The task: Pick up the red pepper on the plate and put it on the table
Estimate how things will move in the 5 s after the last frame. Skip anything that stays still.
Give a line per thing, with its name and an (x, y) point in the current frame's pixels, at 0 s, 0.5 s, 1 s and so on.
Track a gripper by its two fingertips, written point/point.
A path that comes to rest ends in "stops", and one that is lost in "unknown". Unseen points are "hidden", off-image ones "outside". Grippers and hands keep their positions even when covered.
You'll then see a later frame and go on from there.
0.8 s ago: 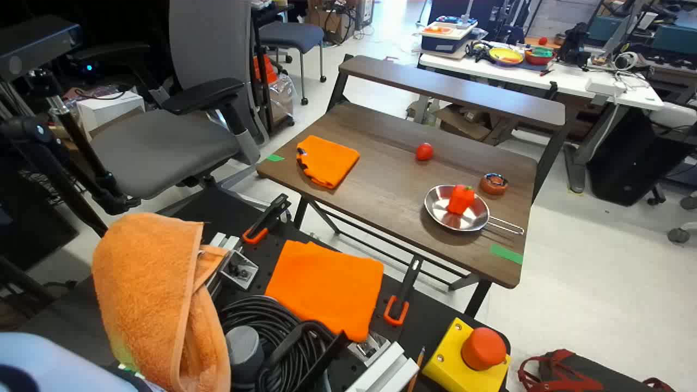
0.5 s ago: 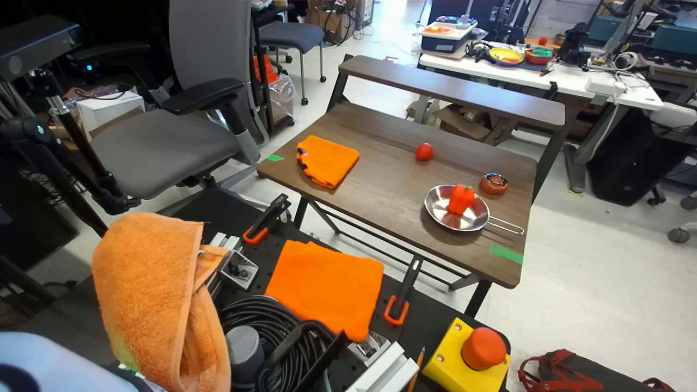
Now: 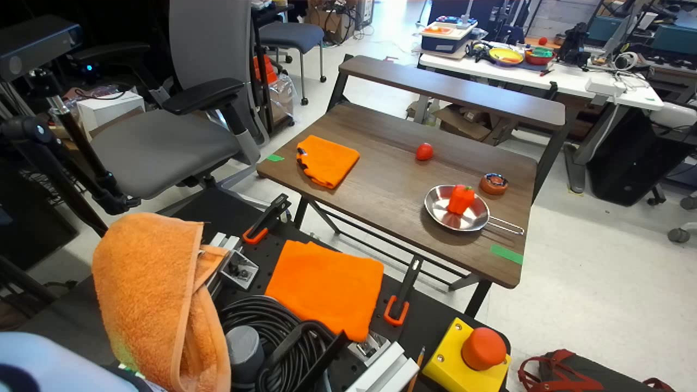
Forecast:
red bell pepper: (461, 199) (461, 199) (461, 199) (461, 199) (461, 199) (461, 199) (461, 199) (461, 199) (461, 199) (460, 197) (449, 163)
gripper: outside outside (648, 47)/(531, 13) (570, 130)/(497, 100) (548, 157)/(490, 131) (519, 172)/(471, 148) (498, 180)/(457, 159) (490, 190)/(454, 171) (487, 201)/(453, 185) (473, 201)/(452, 193) (471, 174)/(450, 166)

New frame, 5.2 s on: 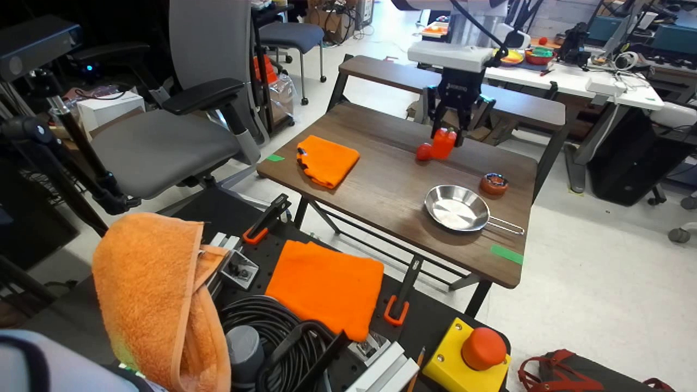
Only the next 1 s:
red bell pepper: (443, 144) (413, 154) (382, 163)
gripper: (457, 146)/(436, 139) (414, 141)/(396, 134) (395, 165)/(378, 159)

